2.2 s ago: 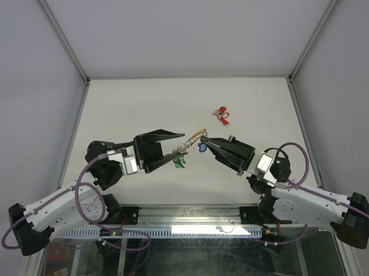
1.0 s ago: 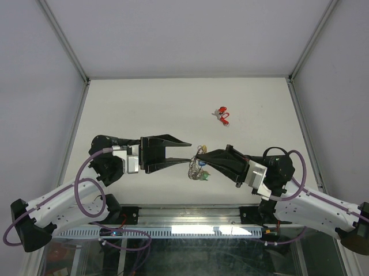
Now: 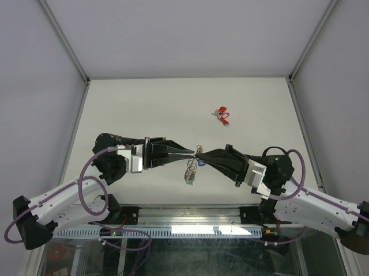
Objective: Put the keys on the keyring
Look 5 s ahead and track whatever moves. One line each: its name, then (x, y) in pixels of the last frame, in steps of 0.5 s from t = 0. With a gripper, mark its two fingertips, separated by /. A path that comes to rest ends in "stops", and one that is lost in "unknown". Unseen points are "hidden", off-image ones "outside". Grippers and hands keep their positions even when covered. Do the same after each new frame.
large keyring with coloured tagged keys: (194, 166) (194, 163) (194, 163) (195, 162) (195, 160) (196, 149) (197, 145) (197, 161) (196, 159) stops
robot's left gripper: (194, 153)/(194, 156) (194, 152)/(194, 156) (194, 153)/(194, 154) (195, 153)/(195, 154) (195, 150)/(195, 153) (188, 126)/(192, 146) (190, 127)/(195, 142) (193, 142)/(194, 152) (194, 144)/(194, 150) stops
robot's right gripper: (196, 156)/(196, 156) (196, 155)/(196, 155) (196, 153)/(196, 153) (196, 153)/(196, 153) (196, 150)/(196, 150) (198, 134)/(198, 134) (199, 129)/(199, 129) (197, 146)/(197, 146) (195, 149)/(195, 149) stops

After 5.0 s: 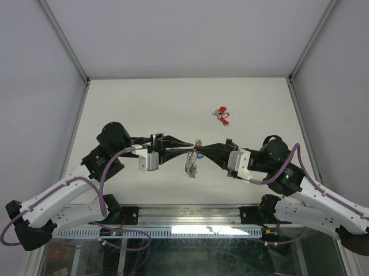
large keyring with coloured tagged keys: (194, 159) (195, 158) (193, 155) (194, 156) (191, 170) (191, 175) (193, 174) stops
robot's left gripper: (194, 146)/(194, 150) (195, 146)/(195, 148) (195, 147)/(195, 148) (196, 145)/(196, 146) (193, 157)/(193, 157) (193, 161)/(193, 161) (194, 162)/(194, 162) (192, 159)/(193, 165) (193, 158)/(194, 165) (194, 162)/(194, 165) (194, 165)/(194, 165)
robot's right gripper: (193, 148)/(193, 148) (193, 147)/(193, 147) (195, 146)/(195, 146) (195, 145)/(195, 145) (192, 157)/(192, 157) (192, 161)/(192, 160) (192, 161)/(192, 161) (195, 163)/(195, 163) (194, 164)/(194, 164) stops

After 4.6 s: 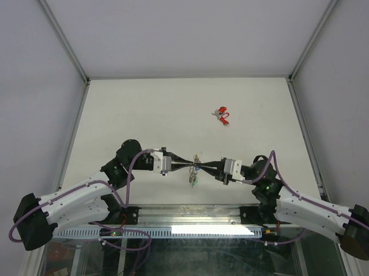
large keyring with coloured tagged keys: (195, 171) (195, 173) (194, 176) (195, 174) (195, 171) (195, 172) (195, 172) (195, 171) (195, 171) (195, 167) (193, 163)
robot's left gripper: (194, 163)/(194, 165) (194, 165)/(194, 166) (194, 165)/(194, 166) (194, 165)/(194, 166) (194, 160)/(194, 167) (194, 158)/(194, 165) (195, 160)/(195, 165) (195, 162)/(195, 164) (194, 163)/(194, 164) (195, 159)/(195, 160) (194, 154)/(194, 155)
robot's right gripper: (194, 165)/(194, 165) (194, 166)/(194, 166) (194, 166)/(194, 165) (195, 165)/(195, 165) (196, 162)/(196, 162) (196, 163)/(196, 163) (196, 164)/(196, 164) (194, 163)/(194, 163) (194, 163)/(194, 163) (200, 161)/(203, 151) (203, 128)/(214, 124)

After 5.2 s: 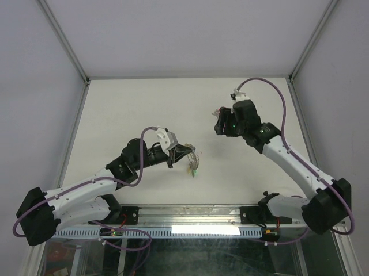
key with red outline tag: (221, 115) (221, 115) (221, 115) (221, 115) (221, 115) (221, 115) (221, 115) (221, 116) (221, 114) (214, 123) (200, 149)
robot's right gripper: (215, 128)/(226, 128) (220, 123)/(229, 125) (221, 114)/(227, 116) (221, 112)/(225, 113) (219, 114)/(225, 114) (219, 114)/(223, 114) (220, 116)/(222, 116) (221, 116)/(221, 116) (224, 109)/(224, 109) (213, 115)/(213, 115) (203, 141)/(203, 141)

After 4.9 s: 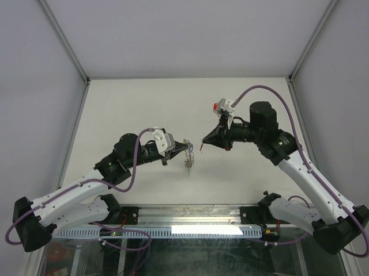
key with red outline tag: (201, 147) (195, 157) (194, 151) (198, 146) (199, 142) (197, 140) (194, 140) stops
robot's left gripper: (188, 146)/(188, 146) (188, 143)/(188, 144) (187, 142)/(187, 143) (188, 138)/(188, 139) stops
robot's right gripper: (203, 140)/(203, 140) (195, 151)/(195, 151) (193, 145)/(193, 145) (197, 140)/(197, 140) (200, 138)/(200, 138) (195, 138)/(195, 138) (194, 138)/(194, 138) stops

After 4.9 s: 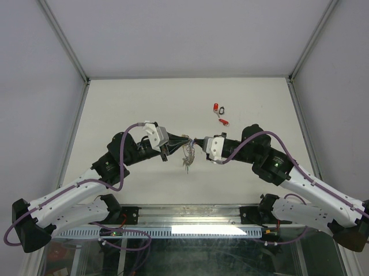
large keyring with coloured tagged keys: (188, 153) (188, 153) (188, 152) (188, 152) (186, 151) (175, 143) (172, 144) (169, 142) (169, 145) (169, 144) (168, 142)
key with red outline tag: (193, 142) (192, 142) (191, 145) (185, 161) (176, 181) stops
robot's left gripper: (189, 139)/(189, 140) (188, 138)/(189, 139) (188, 138)/(189, 139) (188, 138)/(189, 139) (186, 136)/(187, 137) (172, 125)/(173, 126) (168, 124)/(168, 125) stops
robot's right gripper: (193, 140)/(193, 140) (192, 141)/(192, 141) (191, 143)/(191, 143) (190, 147)/(190, 144) (196, 141)/(197, 138) (197, 153)/(199, 150) (185, 182)/(185, 179) (180, 186)/(179, 182) (178, 189)/(176, 184) (177, 185)/(176, 182) (177, 183)/(177, 183)

